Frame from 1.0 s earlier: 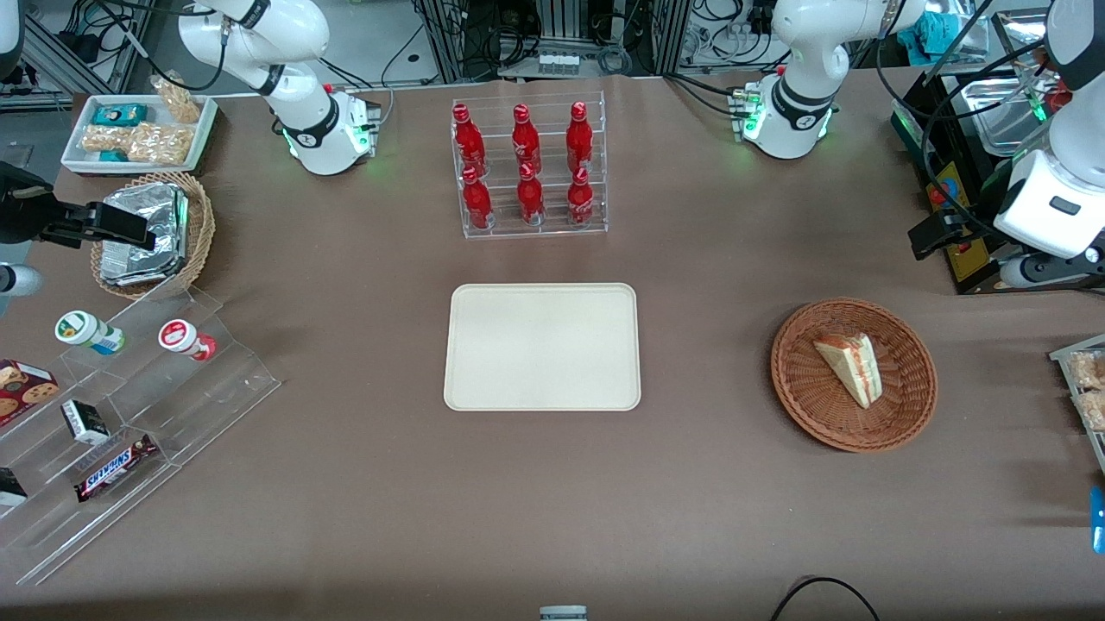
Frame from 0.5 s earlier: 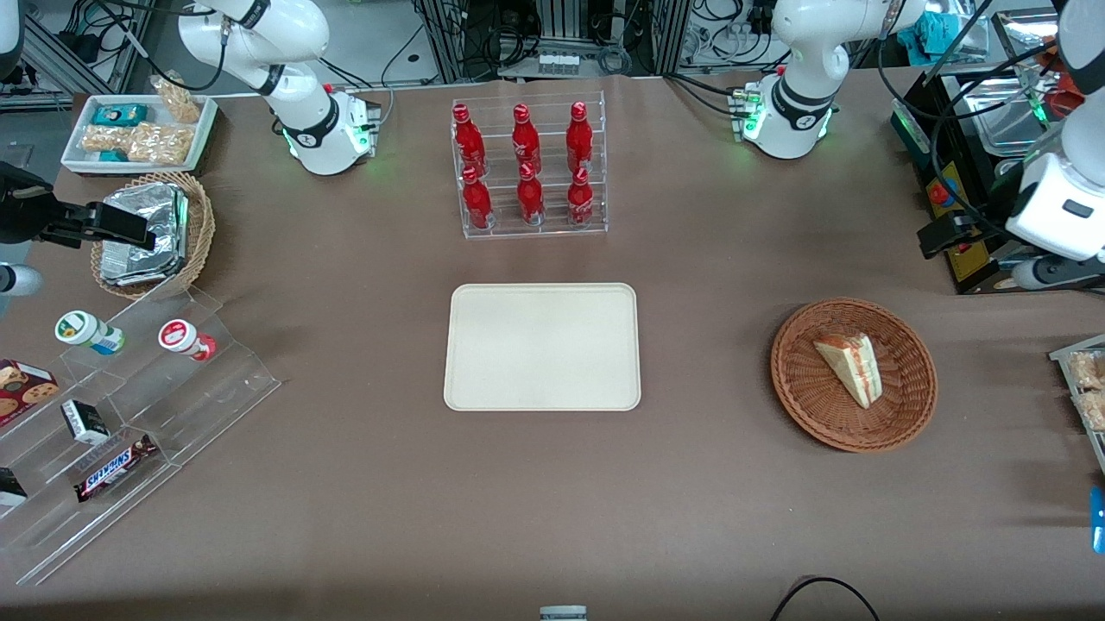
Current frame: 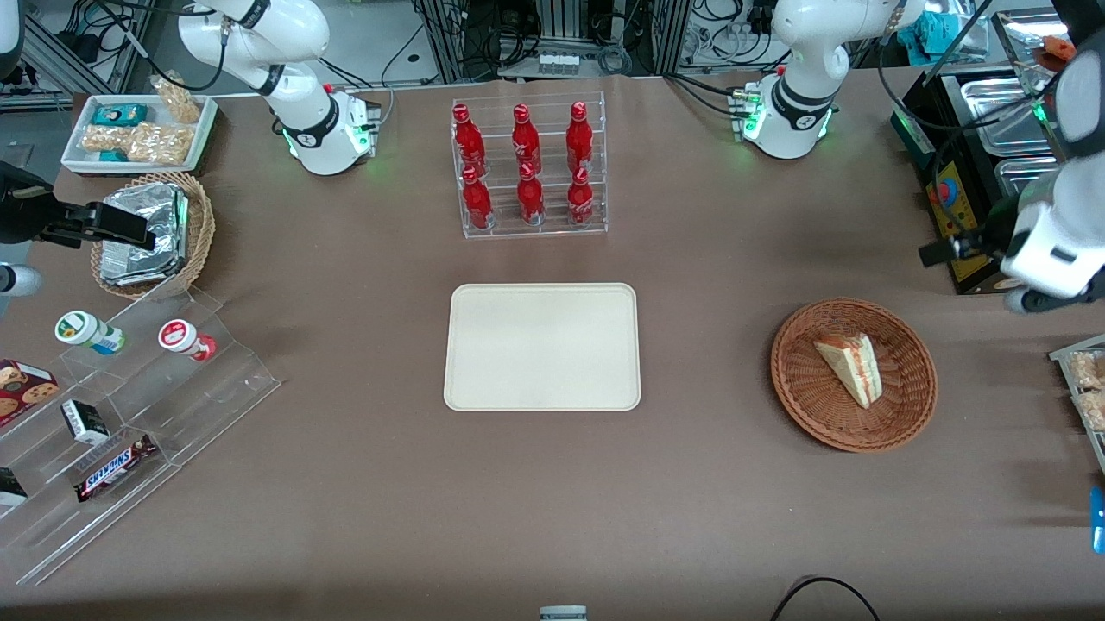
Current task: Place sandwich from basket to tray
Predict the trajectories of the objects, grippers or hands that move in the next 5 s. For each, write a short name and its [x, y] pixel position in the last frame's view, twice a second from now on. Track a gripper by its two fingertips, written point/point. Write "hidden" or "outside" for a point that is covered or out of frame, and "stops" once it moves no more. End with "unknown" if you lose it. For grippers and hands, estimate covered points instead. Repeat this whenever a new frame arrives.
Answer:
triangular sandwich: [851, 367] [851, 367] [851, 367] [851, 367] [829, 362] [777, 348] [697, 333] [602, 324] [544, 321] stops
gripper: [926, 261]/[990, 242] [887, 329]/[931, 307] [847, 353]/[884, 328] [829, 366]/[863, 341] [830, 362]/[850, 348] [788, 337]/[797, 334] [691, 292]/[699, 292] [583, 294]/[593, 295] [539, 297]/[551, 297] [534, 308]/[570, 306] [595, 307]/[649, 295]

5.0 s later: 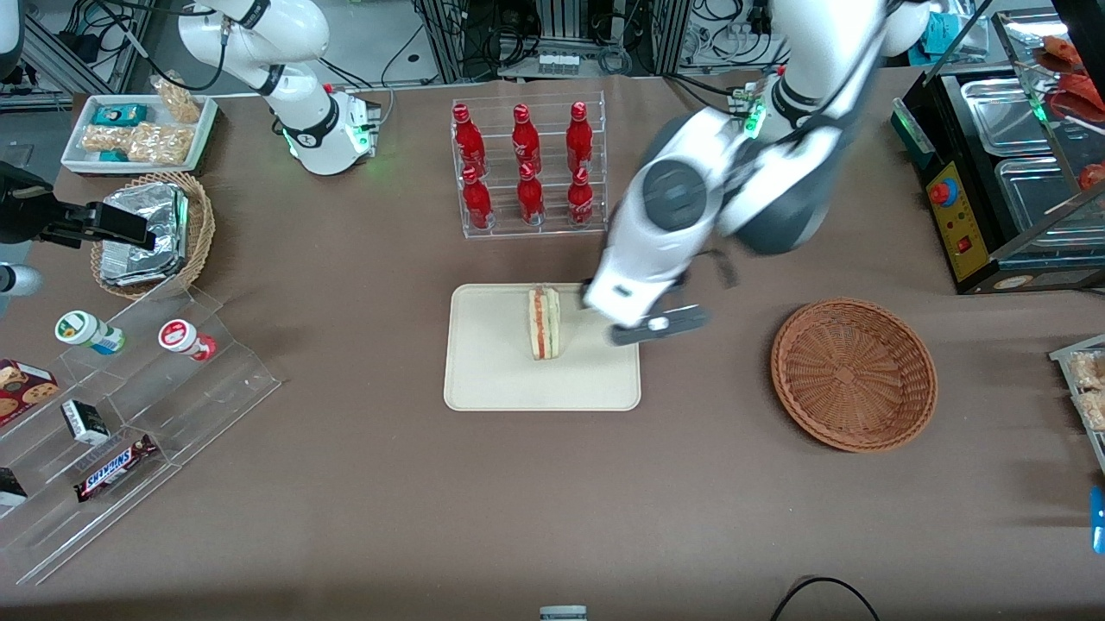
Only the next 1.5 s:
gripper: [595, 307]/[649, 295] [749, 286]/[811, 265] [887, 256]/[955, 242] [913, 249]/[980, 233]

